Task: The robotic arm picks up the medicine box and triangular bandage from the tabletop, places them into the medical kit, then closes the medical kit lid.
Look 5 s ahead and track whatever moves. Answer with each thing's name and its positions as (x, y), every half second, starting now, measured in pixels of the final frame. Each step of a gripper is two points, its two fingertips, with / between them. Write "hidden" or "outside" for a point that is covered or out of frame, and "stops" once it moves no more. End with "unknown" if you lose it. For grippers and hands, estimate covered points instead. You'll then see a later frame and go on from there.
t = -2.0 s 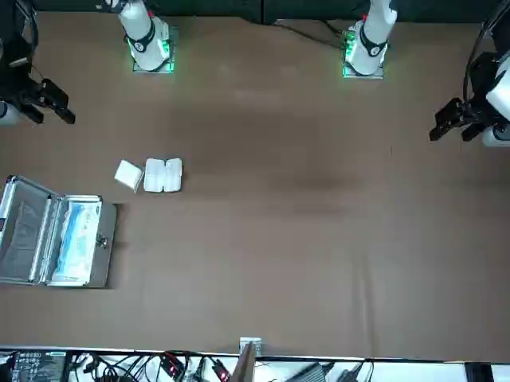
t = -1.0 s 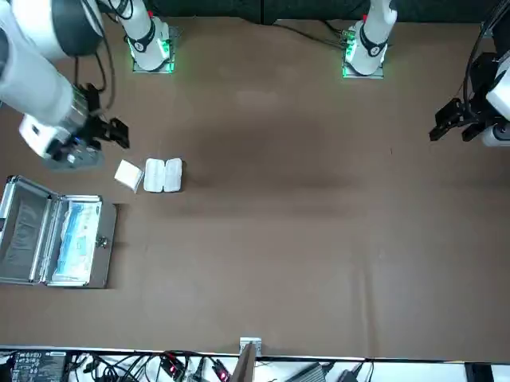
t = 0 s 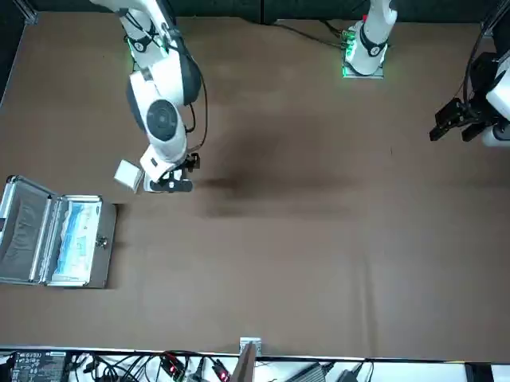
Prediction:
white hinged medicine box: (163, 175) (163, 175) (163, 175) (163, 175) (165, 177) hidden hidden hidden hidden (53, 213) (59, 218)
left gripper: (191, 169)/(173, 172) (187, 172)/(173, 174) (182, 174)/(174, 176) (177, 175)/(174, 176) (175, 177)/(172, 177) (138, 185)/(135, 186) (101, 193)/(97, 194) (84, 197)/(80, 199) (66, 200)/(64, 203) (55, 203)/(54, 207) (61, 209)/(60, 213)

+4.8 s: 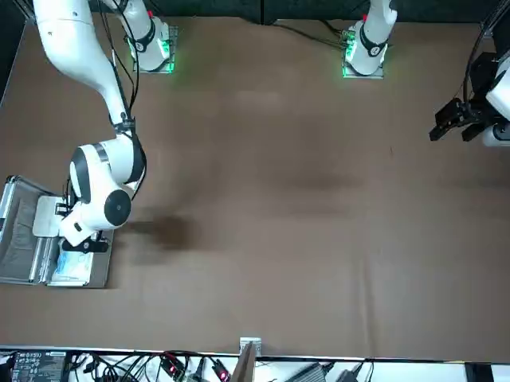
white hinged medicine box: (58, 217) (61, 220) (65, 220) (69, 220) stops
left gripper: (60, 208)/(58, 212) (64, 211)/(62, 215) (68, 211)/(65, 216) (72, 211)/(68, 218) (76, 212)/(70, 219) (81, 212)/(68, 217) (94, 206)/(77, 211) (115, 196)/(97, 199) (136, 185)/(116, 187) (142, 182)/(122, 183) (141, 180)/(122, 180)

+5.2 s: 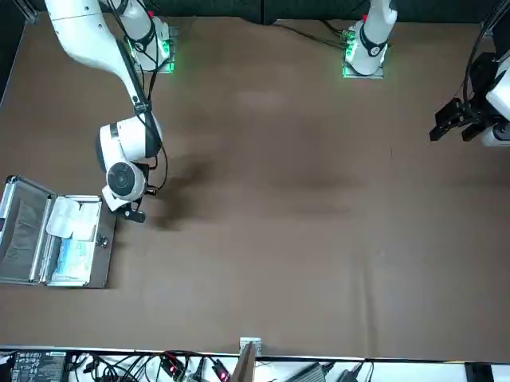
left gripper: (140, 179)/(121, 178) (140, 179)/(121, 178) (139, 179)/(121, 178) (135, 179)/(125, 177) (133, 178)/(127, 177) (131, 180)/(126, 179) (120, 187)/(116, 187) (100, 203)/(95, 205) (79, 218)/(75, 223) (64, 231)/(61, 237) (62, 237)/(58, 244)

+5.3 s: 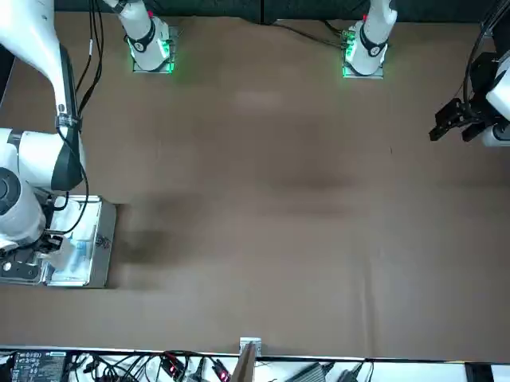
white triangular bandage packet: (57, 252) (63, 252) (58, 252) (41, 257) (49, 255) (50, 253) (52, 257) (59, 257) (64, 256) (68, 255) (68, 255)
left gripper: (61, 242)/(57, 248) (59, 244)/(56, 249) (57, 245)/(54, 251) (47, 247)/(44, 254) (54, 247)/(51, 253) (58, 247)/(55, 254) (66, 251)/(63, 257) (72, 253)/(61, 259) (68, 248)/(52, 251) (63, 243)/(43, 243) outside

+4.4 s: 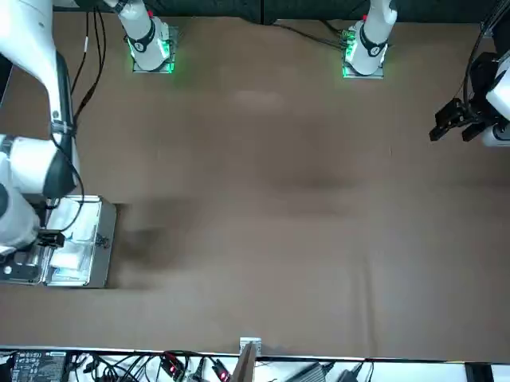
silver medical kit with hinged lid: (56, 236) (56, 236) (56, 236) (56, 236) (57, 236) (65, 237) (76, 240) stops
left gripper: (63, 243)/(43, 243) outside outside outside outside (17, 222)/(13, 227) (43, 230)/(37, 233) (61, 218)/(55, 221) (71, 197)/(56, 200) (79, 174)/(54, 177) (85, 150)/(52, 153)

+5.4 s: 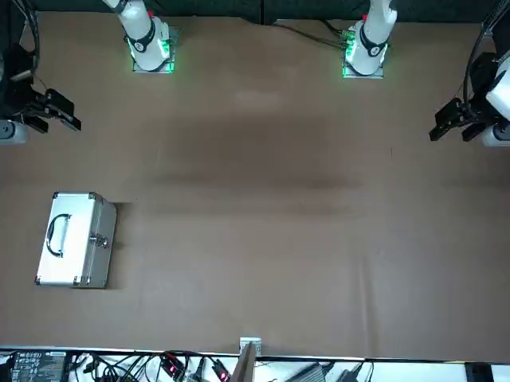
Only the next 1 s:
left gripper: (80, 129)/(46, 131) (73, 120)/(40, 120) (73, 111)/(40, 110)

